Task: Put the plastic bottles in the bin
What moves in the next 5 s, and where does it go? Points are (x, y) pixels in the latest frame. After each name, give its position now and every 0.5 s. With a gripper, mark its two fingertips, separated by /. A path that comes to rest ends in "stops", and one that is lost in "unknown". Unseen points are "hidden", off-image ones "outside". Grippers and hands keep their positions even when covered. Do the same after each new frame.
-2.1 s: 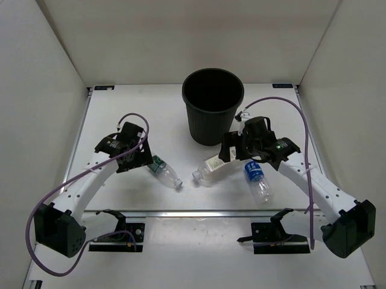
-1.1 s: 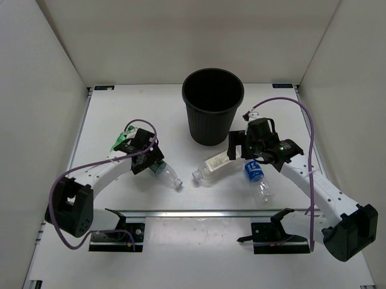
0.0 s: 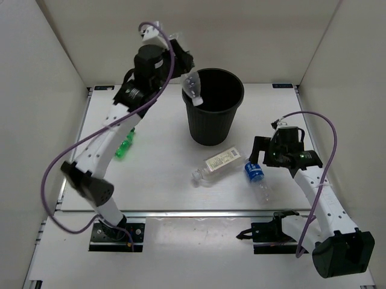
clear bottle with green label: (186, 70) (203, 84) (212, 98) (205, 109) hidden hidden hidden hidden hidden hidden hidden
clear bottle with blue label: (258, 180) (258, 180) (261, 174) (265, 149) (250, 68) (222, 75) (210, 101) stops
green plastic bottle: (122, 143) hidden hidden (122, 143) (122, 143) (122, 143) (124, 142) (129, 138) (135, 138) (142, 155) (144, 153)
robot's left gripper: (178, 61)/(192, 57) (199, 76)/(218, 72) (173, 68)/(194, 63) (113, 131)/(133, 123) (106, 135)/(126, 128) (106, 144)/(126, 140) (112, 147)/(130, 144) (121, 144)/(134, 143) (123, 120)/(135, 118) (133, 138)/(143, 137) (142, 115)/(152, 114)
robot's right gripper: (250, 159)/(272, 161) (249, 173)/(270, 173) (253, 175)/(262, 175) (264, 150)/(274, 151) (246, 68)/(257, 67) (214, 67)/(223, 65) (204, 77)/(223, 71) (222, 89)/(243, 82) (238, 100)/(259, 95) (235, 103)/(255, 99) (233, 105)/(254, 101)

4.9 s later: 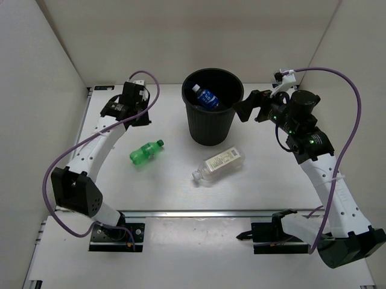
green plastic bottle: (146, 152) (139, 155) (139, 159) (141, 161) (146, 164) (147, 164) (149, 165) (159, 144) (198, 96) hidden hidden
robot's left gripper: (143, 122)/(146, 121) (131, 140)/(151, 139) (132, 150)/(151, 152) (137, 154)/(151, 156) (142, 156)/(155, 157) (138, 129)/(159, 128) (138, 171)/(157, 171) (150, 144)/(163, 144) (188, 68)/(207, 69) (196, 82)/(217, 86) (129, 131)/(150, 128)
robot's right gripper: (233, 104)/(254, 100) (234, 111)/(254, 107) (233, 115)/(252, 111) (240, 119)/(258, 116) (241, 133)/(260, 130) (242, 132)/(260, 130) (238, 135)/(255, 132) (240, 136)/(258, 134) (239, 152)/(257, 154) (232, 152)/(251, 157) (224, 143)/(244, 153)

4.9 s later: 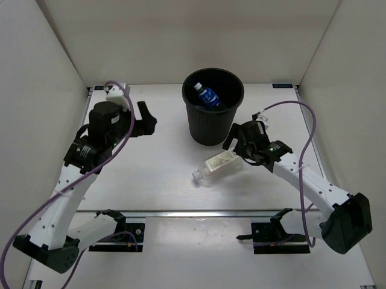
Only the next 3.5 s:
clear bottle with cream label: (219, 164) (218, 164) (218, 164) (223, 165) (243, 114) (238, 84) (224, 89) (221, 101)
robot's left gripper: (135, 120)/(157, 119) (129, 160)/(150, 157) (130, 168)/(150, 165) (130, 169)/(150, 165) (130, 167)/(151, 163) (130, 159)/(150, 156) (130, 159)/(150, 155) (128, 158)/(148, 152)
robot's right gripper: (225, 144)/(246, 152) (224, 146)/(243, 158) (224, 151)/(241, 164) (229, 153)/(244, 164) (274, 111)/(290, 125) (234, 45)/(259, 48) (218, 66)/(244, 64) (261, 73)/(285, 79)

